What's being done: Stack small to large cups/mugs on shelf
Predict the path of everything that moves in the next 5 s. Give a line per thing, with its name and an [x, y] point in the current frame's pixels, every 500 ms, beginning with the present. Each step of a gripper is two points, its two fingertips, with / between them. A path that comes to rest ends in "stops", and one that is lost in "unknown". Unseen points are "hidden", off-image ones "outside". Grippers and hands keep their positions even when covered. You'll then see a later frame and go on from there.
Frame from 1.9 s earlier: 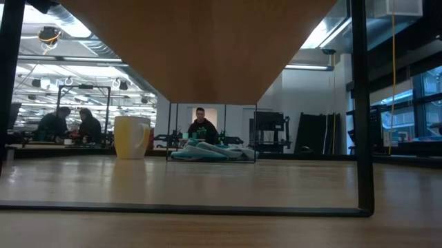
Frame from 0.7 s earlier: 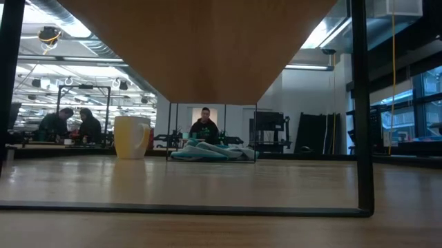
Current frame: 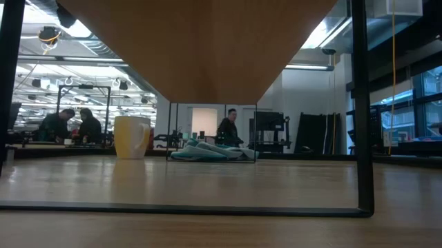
yellow and white mug: [132, 137] [132, 137] [132, 137] [132, 137] [132, 137] [132, 137] [132, 137] [132, 137] [130, 137] [121, 134] [111, 131]
black robot gripper: outside outside outside [108, 61]/[117, 59] [111, 84]/[123, 82] [115, 108]/[126, 106] [117, 122]/[126, 121] [118, 125]/[122, 125] [118, 125]/[121, 125] [114, 120]/[116, 120] [108, 115]/[111, 115]

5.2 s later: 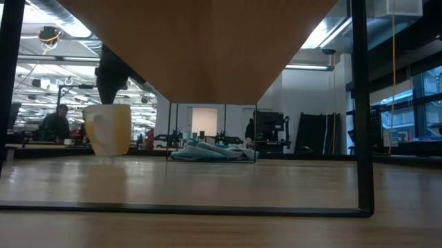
yellow and white mug: [107, 130] [89, 119] [70, 108] [58, 105] [54, 114] [50, 122] [57, 127] [62, 130] [64, 130] [67, 130] [68, 130]
black robot gripper: [106, 113]/[108, 113] [97, 101]/[100, 102] [88, 90]/[91, 90] [81, 85]/[84, 86] [77, 92]/[80, 93] [73, 99]/[76, 100] [76, 102]/[79, 104] [73, 102]/[76, 103] [66, 97]/[69, 98] [58, 93]/[62, 94] [57, 101]/[61, 103]

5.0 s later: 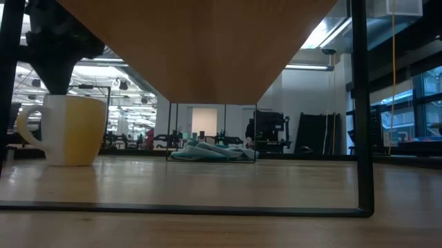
yellow and white mug: [68, 130] [66, 130] [66, 130] [66, 130] [65, 128] [65, 121] [72, 83] [77, 40] hidden hidden hidden
black robot gripper: [57, 101]/[61, 103] [59, 113]/[64, 114] [61, 114]/[66, 115] [60, 120]/[65, 120] [57, 125]/[63, 125] [57, 122]/[62, 122] [63, 85]/[68, 85] [68, 43]/[73, 44] outside outside outside

